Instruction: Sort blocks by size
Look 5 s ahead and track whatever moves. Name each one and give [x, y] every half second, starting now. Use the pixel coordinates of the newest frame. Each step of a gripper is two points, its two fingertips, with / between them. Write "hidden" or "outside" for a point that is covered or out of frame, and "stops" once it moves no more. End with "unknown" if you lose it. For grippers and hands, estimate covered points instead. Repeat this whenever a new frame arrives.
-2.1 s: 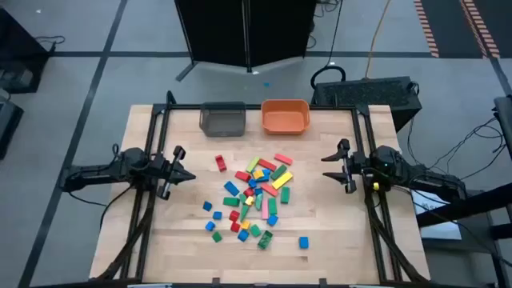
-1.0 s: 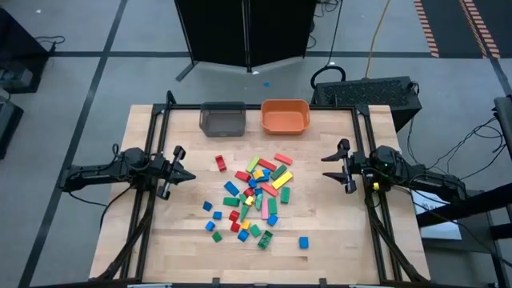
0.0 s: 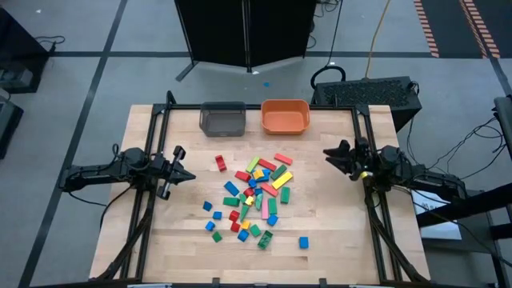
green rectangular block: [285, 194] [285, 194] [285, 194] [285, 194] [285, 194] [285, 194] [285, 194] hidden hidden hidden [291, 119]
robot's left gripper: [195, 177]/[195, 177] [179, 165]/[179, 165] [146, 136]/[146, 136] [147, 131]/[147, 131] [148, 135]/[148, 135] [173, 141]/[172, 142] [182, 142]/[181, 146] [183, 142]/[182, 146] [189, 143]/[188, 147] [188, 136]/[188, 139] [186, 130]/[187, 133]
robot's right gripper: [325, 158]/[322, 151] [343, 139]/[337, 134] [297, 165]/[296, 155] [282, 182]/[283, 170] [289, 190]/[292, 179] [290, 184]/[300, 179] [279, 195]/[292, 190] [282, 195]/[292, 192] [276, 178]/[281, 176] [291, 112]/[296, 110] [277, 117]/[288, 111]

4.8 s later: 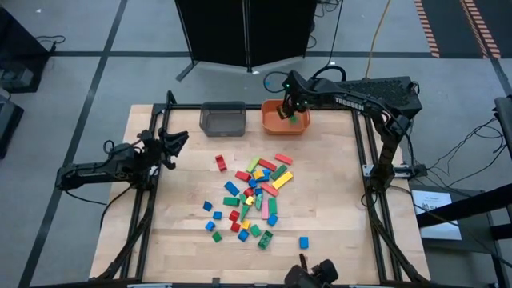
red arch block: [221, 163] [221, 163] [221, 163] [221, 163] [221, 163] [222, 164] [246, 129] hidden hidden [275, 122] [275, 122]
robot's right gripper: [285, 112]/[296, 108] [237, 136]/[244, 129] [221, 165]/[222, 153] [220, 175]/[220, 163] [222, 172]/[221, 164] [224, 163]/[224, 162] [239, 121]/[239, 120] [281, 115]/[282, 114] [270, 128]/[274, 121] [233, 189]/[228, 179] [216, 209]/[209, 200]

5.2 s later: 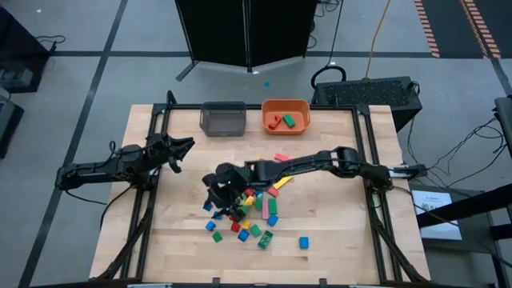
small blue cube: [210, 226] [210, 226] [210, 226] [210, 226] [210, 226] hidden hidden hidden hidden [227, 130] [227, 130]
robot's left gripper: [193, 139]/[194, 142] [194, 141]/[196, 145] [196, 146]/[197, 149] [196, 146]/[198, 149] [197, 148]/[198, 151] [197, 148]/[198, 151] [196, 145]/[197, 148] [191, 137]/[193, 139] [181, 133]/[184, 133] [182, 135]/[184, 135] [184, 136]/[186, 137]
robot's right gripper: [209, 219]/[203, 210] [209, 226]/[203, 217] [212, 232]/[205, 223] [211, 227]/[204, 218] [212, 230]/[207, 223] [210, 216]/[208, 212] [218, 164]/[218, 160] [217, 128]/[218, 124] [224, 118]/[229, 109] [224, 150]/[227, 139] [221, 174]/[227, 163]

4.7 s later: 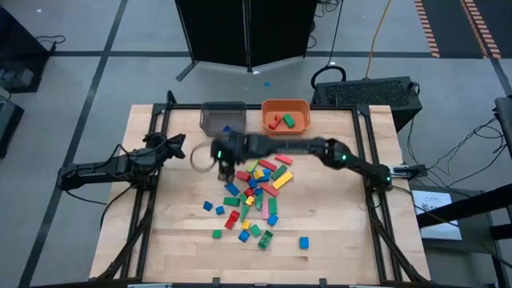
blue rectangular block: [231, 188] [231, 188] hidden hidden hidden hidden hidden [220, 126] hidden [237, 114] [237, 114]
robot's right gripper: [221, 167]/[225, 156] [222, 179]/[228, 168] [227, 186]/[233, 176] [232, 186]/[238, 175] [232, 191]/[239, 176] [235, 194]/[240, 181] [235, 184]/[237, 179] [222, 127]/[225, 123] [220, 117]/[229, 107] [246, 162]/[247, 150] [250, 180]/[247, 167]

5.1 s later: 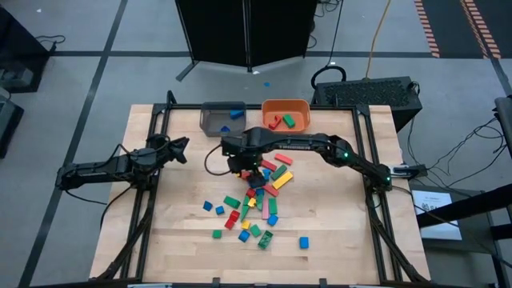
small yellow block: hidden hidden [258, 174] [258, 174] [258, 174] [258, 174] [257, 172] [252, 165] hidden hidden [240, 121]
robot's right gripper: [251, 180]/[247, 167] [262, 179]/[259, 166] [277, 147]/[279, 132] [263, 172]/[262, 157] [257, 184]/[254, 170] [257, 184]/[255, 170] [256, 180]/[255, 174] [251, 173]/[251, 167] [223, 125]/[225, 120] [224, 122]/[232, 111] [235, 168]/[237, 156]

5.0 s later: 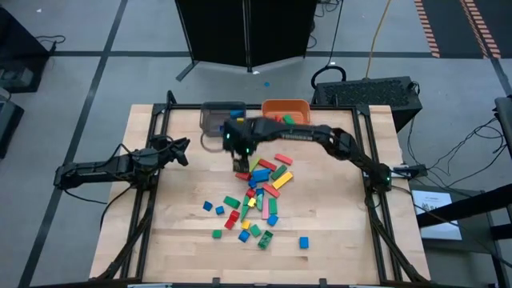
red rectangular block: [243, 175] [243, 175] hidden hidden hidden [235, 127] stops
robot's right gripper: [235, 168]/[237, 156] [240, 177]/[243, 165] [245, 179]/[248, 171] [228, 157]/[229, 152] [227, 105]/[230, 102] [225, 114]/[232, 106] [229, 168]/[230, 159] [248, 189]/[251, 179] [255, 189]/[258, 179] [251, 186]/[251, 185] [243, 173]/[243, 173]

